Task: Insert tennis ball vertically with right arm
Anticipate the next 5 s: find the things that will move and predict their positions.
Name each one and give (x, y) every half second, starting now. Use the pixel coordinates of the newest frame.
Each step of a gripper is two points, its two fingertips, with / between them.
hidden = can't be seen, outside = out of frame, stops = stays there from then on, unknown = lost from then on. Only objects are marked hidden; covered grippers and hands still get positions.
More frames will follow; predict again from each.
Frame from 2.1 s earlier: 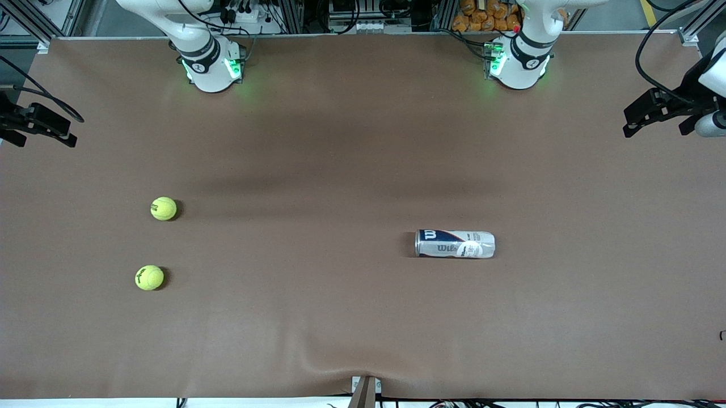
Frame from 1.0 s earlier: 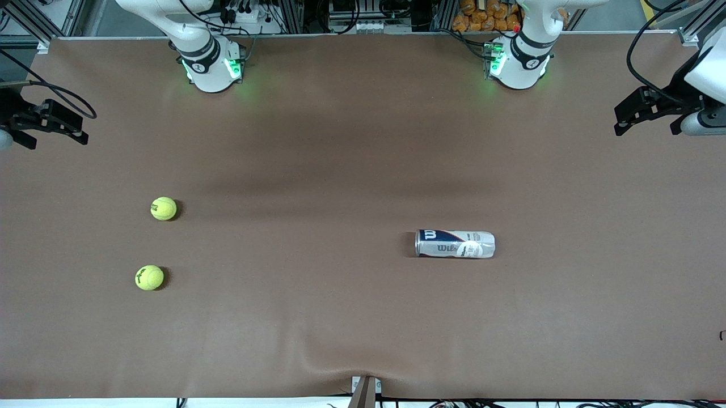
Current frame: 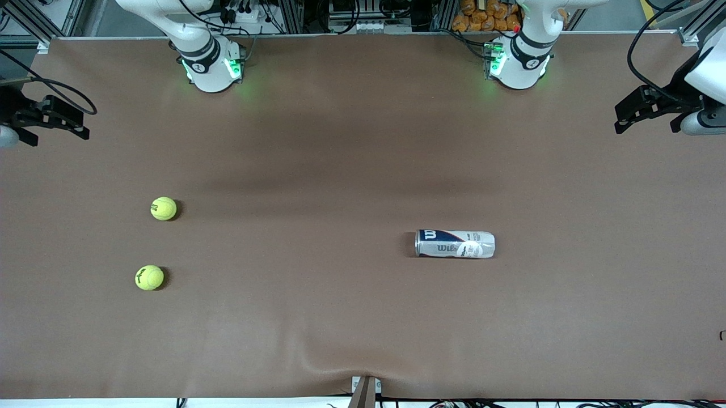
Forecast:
robot's left gripper: (618, 130)/(670, 128) (618, 130)/(669, 128) (617, 130)/(669, 128) (618, 130)/(669, 128) (618, 130)/(669, 128) (618, 130)/(669, 128) (608, 143)/(658, 142) (581, 174)/(627, 179) (532, 191)/(572, 209) (483, 204)/(511, 232) (472, 222)/(486, 255)
robot's right gripper: (40, 142)/(87, 135) (44, 142)/(92, 135) (45, 142)/(92, 135) (45, 142)/(92, 135) (47, 142)/(94, 135) (48, 142)/(95, 135) (48, 143)/(95, 135) (49, 151)/(95, 145) (50, 158)/(96, 152) (29, 140)/(79, 134) (34, 137)/(81, 138)

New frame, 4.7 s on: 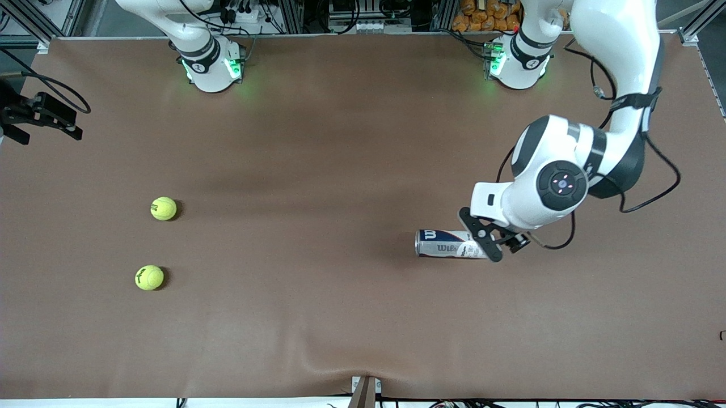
robot's left gripper: (479, 210)/(502, 240) (466, 226)/(478, 259) (456, 224)/(463, 255) (452, 230)/(458, 260) (452, 230)/(457, 260) (448, 229)/(455, 258) (449, 224)/(453, 254) (456, 223)/(458, 253) (462, 228)/(463, 258) stops
robot's right gripper: (31, 140)/(80, 136) (34, 136)/(81, 139) (28, 137)/(76, 140) (27, 144)/(74, 148) (25, 146)/(72, 150) (30, 148)/(77, 151) stops

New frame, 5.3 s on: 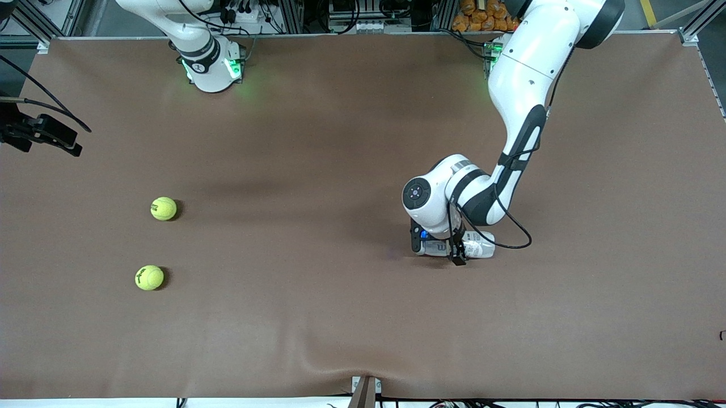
Wilson tennis ball can: (455, 244) (455, 244) (454, 245) (433, 243) (390, 240) (343, 237) (318, 232) (310, 223) (319, 230) (324, 235) (326, 233)
robot's left gripper: (462, 231)/(466, 258) (463, 233)/(466, 257) (463, 235)/(466, 256) (451, 237)/(453, 259) (398, 230)/(403, 252) (344, 234)/(357, 255) (313, 230)/(329, 251) (304, 221)/(318, 242) (313, 229)/(327, 249) stops
robot's right gripper: (32, 148)/(78, 152) (32, 148)/(79, 152) (33, 148)/(79, 152) (33, 148)/(80, 152) (34, 149)/(81, 153) (66, 174)/(107, 177) (98, 228)/(135, 231) (119, 272)/(151, 274) (125, 273)/(156, 275) (130, 275)/(159, 277) (135, 278)/(157, 279)

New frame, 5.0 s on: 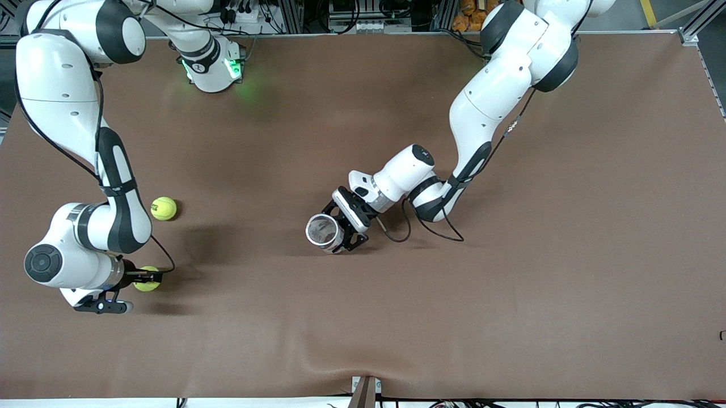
yellow tennis ball: (146, 279) (141, 272) (218, 246) (283, 218) (304, 213) (313, 218) (320, 222) (329, 234) stops
robot's right gripper: (135, 278)/(157, 279) (115, 279)/(141, 277) (209, 245)/(233, 248) (278, 210)/(299, 222) (300, 202)/(318, 217) (304, 209)/(320, 225) (310, 210)/(327, 227) (306, 207)/(329, 230) (226, 224)/(253, 242) (149, 212)/(181, 221) (134, 209)/(163, 214)

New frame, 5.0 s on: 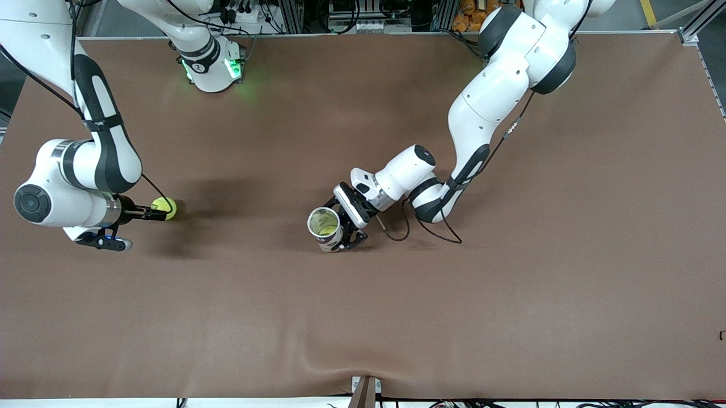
yellow tennis ball: (163, 209) (163, 209) (163, 209) (160, 213) (153, 235) (215, 238) (288, 219) (320, 216) (324, 222) (326, 229) (325, 228)
robot's right gripper: (134, 209)/(163, 214) (144, 202)/(173, 207) (146, 203)/(174, 207) (150, 208)/(169, 211) (142, 232)/(163, 234) (209, 233)/(230, 240) (287, 208)/(305, 222) (316, 205)/(331, 222) (320, 209)/(335, 230) (305, 211)/(326, 236) (222, 219)/(253, 234)

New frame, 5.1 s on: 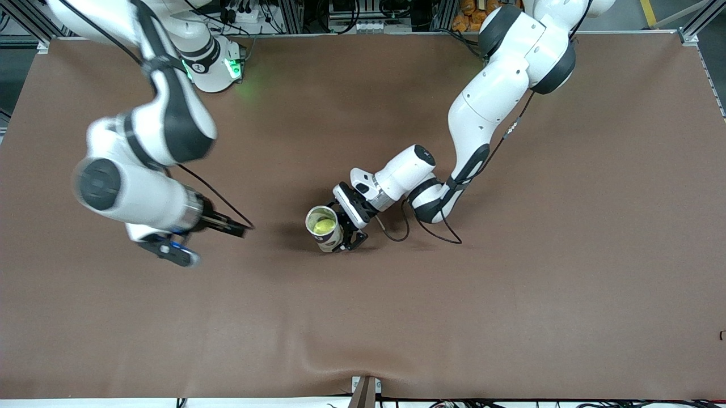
Wilson tennis ball can: (324, 229) (324, 229) (324, 229) (325, 230) (329, 231) (333, 235) (337, 240) (333, 238) (331, 235) (328, 232) (326, 230)
yellow tennis ball: (324, 228) (324, 228) (324, 228) (324, 228) (328, 231) (332, 236) (336, 241) (332, 238) (329, 234) (327, 231) (326, 228)
robot's right gripper: (210, 216)/(242, 229) (95, 172)/(131, 176) (23, 138)/(67, 139) (10, 115)/(57, 117) (5, 116)/(53, 119) (2, 117)/(51, 117) stops

